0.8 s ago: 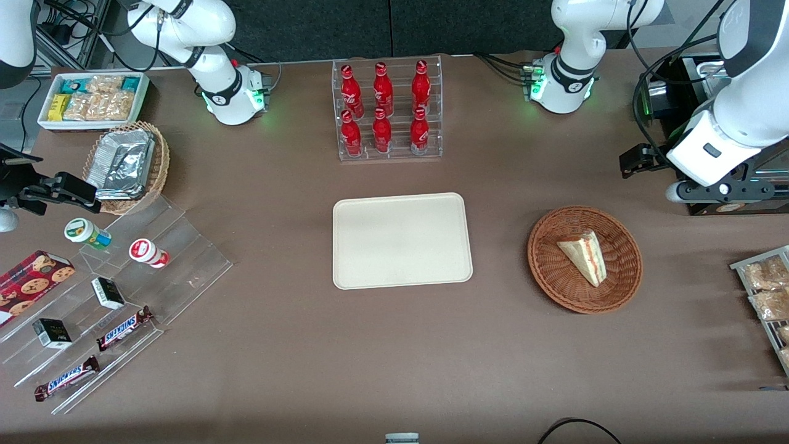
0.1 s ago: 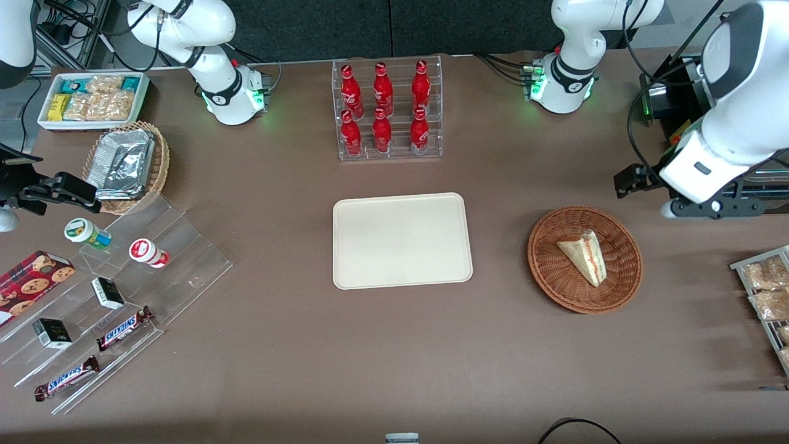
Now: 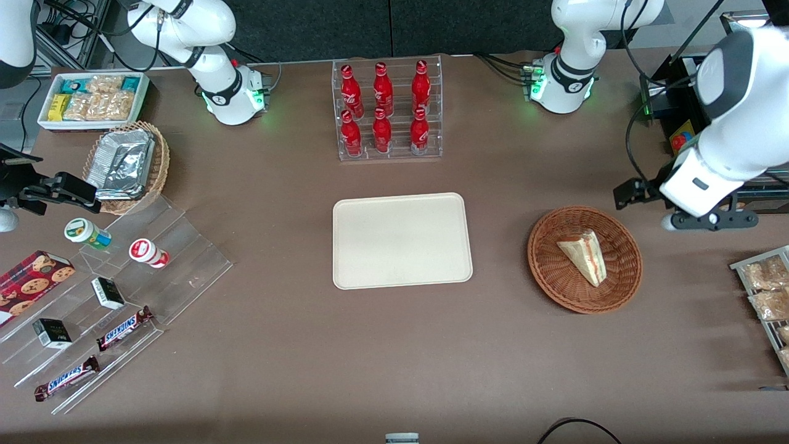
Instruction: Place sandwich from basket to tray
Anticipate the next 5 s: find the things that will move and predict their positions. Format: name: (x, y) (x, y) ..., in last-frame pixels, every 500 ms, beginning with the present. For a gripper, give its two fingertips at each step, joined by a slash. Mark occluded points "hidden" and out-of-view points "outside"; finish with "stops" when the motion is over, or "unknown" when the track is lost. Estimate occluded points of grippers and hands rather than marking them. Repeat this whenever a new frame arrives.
triangular sandwich: (584, 257) (584, 257) (584, 257) (584, 257) (584, 257) (585, 256) (582, 251) (519, 247) (452, 242) (415, 242) (400, 244)
gripper: (619, 205)/(664, 204) (601, 234)/(639, 226) (591, 250)/(621, 234) (579, 258)/(604, 239) (574, 256)/(594, 241) (583, 247)/(591, 242) (582, 239)/(587, 237) (513, 226)/(520, 225) (445, 221)/(451, 220) (405, 224)/(411, 224) (397, 232)/(402, 232)

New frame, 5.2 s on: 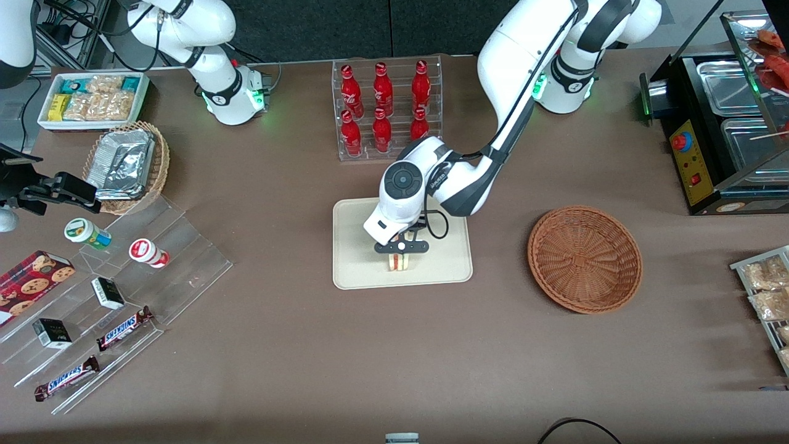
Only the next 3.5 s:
gripper: (396, 233)/(402, 232) (392, 233)/(407, 233) (379, 233)/(412, 232) (383, 231)/(419, 230) (425, 244)/(464, 241) (496, 246)/(537, 246) (572, 227)/(615, 228) (607, 193)/(654, 193)

